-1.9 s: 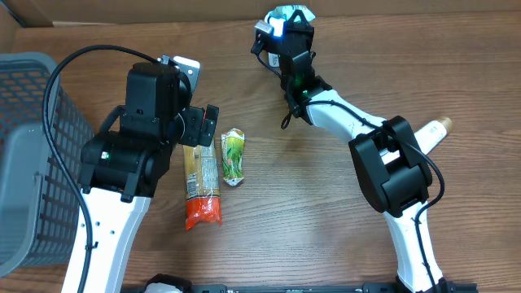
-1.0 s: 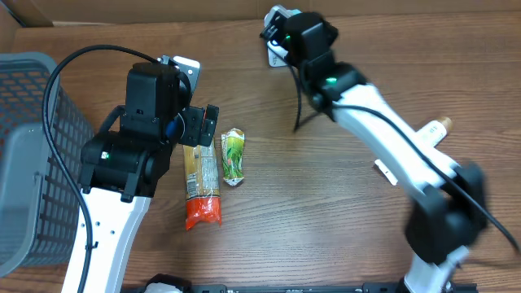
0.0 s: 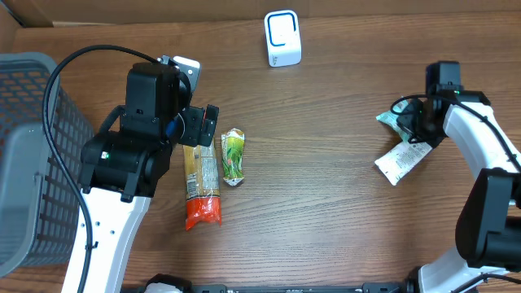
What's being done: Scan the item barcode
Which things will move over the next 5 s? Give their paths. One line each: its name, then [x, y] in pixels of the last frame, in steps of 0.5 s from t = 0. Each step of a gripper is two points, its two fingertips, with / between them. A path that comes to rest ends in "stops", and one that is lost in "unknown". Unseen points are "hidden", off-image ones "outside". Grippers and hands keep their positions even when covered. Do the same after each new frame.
teal packet: [401, 120] [390, 117] [385, 116] stops
green snack packet: [233, 156] [233, 156] [233, 156] [233, 156] [234, 157] [241, 158] [250, 157] stops
robot's right gripper: [408, 129]/[411, 131] [410, 134]/[432, 149] [301, 96]/[329, 102] [236, 151]/[261, 150] [229, 169]/[241, 167] [274, 165]/[287, 166] [263, 155]/[293, 148] [246, 173]/[274, 152] [255, 169]/[268, 158] [289, 150]/[307, 139] [241, 160]/[271, 144]

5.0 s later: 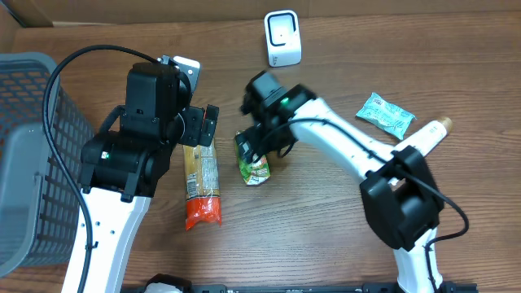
green snack packet: [252, 157] [255, 157] [270, 158] [285, 160] [275, 169] [269, 176] [269, 180] [271, 180] [282, 168] [298, 149] [301, 145]
robot's right gripper: [241, 160]/[271, 144] [244, 171]/[269, 163] [261, 178]/[272, 174] [293, 155]/[304, 152] [281, 172]/[292, 166] [265, 188]/[280, 177] [268, 195]/[279, 188] [273, 209]/[281, 205] [292, 189]/[300, 185] [303, 139]/[315, 137] [282, 126]/[315, 146]

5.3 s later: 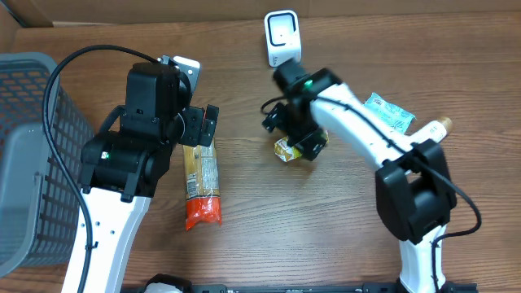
green snack packet: [301, 145] [296, 143] [299, 141] [307, 143] [302, 151] [295, 152] [290, 153] stops
robot's right gripper: [272, 135]/[303, 157] [283, 144]/[300, 157] [286, 159]/[287, 159] [318, 147]/[319, 147] [291, 166]/[303, 158] [275, 163]/[290, 157] [288, 149]/[312, 142] [288, 172]/[305, 167] [284, 171]/[307, 166] stops

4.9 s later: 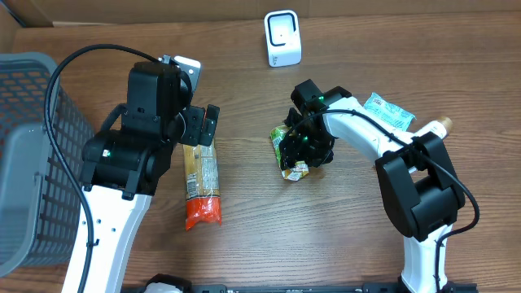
green snack packet: [290, 153] [290, 153] [284, 155] [282, 157] [282, 159] [291, 130] [308, 88] [309, 76] [322, 21] hidden [295, 12]
robot's right gripper: [283, 170]/[307, 166] [282, 170]/[305, 166] [284, 169]/[300, 166] [282, 169]/[298, 167] [284, 173]/[285, 173] [286, 140]/[287, 140] [307, 112]/[307, 112] [308, 105]/[309, 105] [328, 61]/[330, 60] [309, 18]/[310, 17] [308, 20]/[309, 19]

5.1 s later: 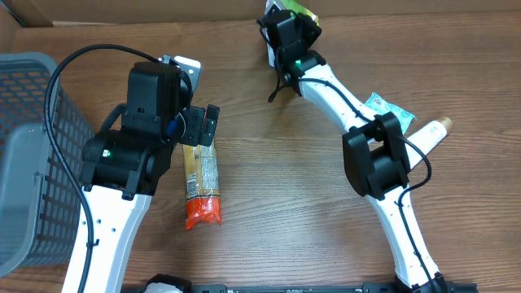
teal packet: [385, 116] [385, 116] [385, 116] [385, 116] [385, 116] [385, 116] [377, 100] [378, 102] [379, 104] [396, 95] [402, 90]
green snack packet: [295, 12] [297, 13] [298, 18] hidden [392, 104] [399, 133] stops
robot's right gripper: [308, 24]/[309, 23] [311, 24]/[312, 23] [312, 27]/[313, 26] [312, 34]/[313, 33] [368, 88]/[370, 89] [389, 139]/[395, 143] [382, 138]/[406, 153] [334, 95]/[358, 98] [330, 103]/[354, 105] [373, 107]/[397, 114] [360, 111]/[385, 119]

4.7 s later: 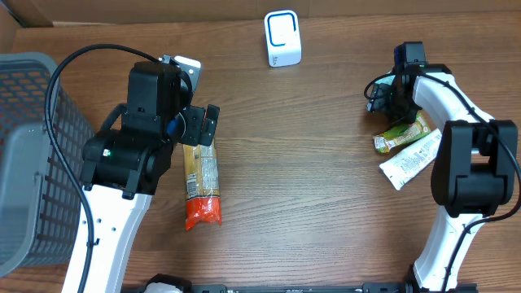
robot's right gripper: [371, 109]/[395, 116] [349, 118]/[377, 126] [342, 154]/[372, 161] [351, 147]/[379, 155] [339, 166]/[368, 172] [359, 168]/[391, 174] [362, 159]/[394, 165] [327, 135]/[357, 137] [239, 126]/[264, 117] [204, 133]/[229, 123] [195, 159]/[216, 146]

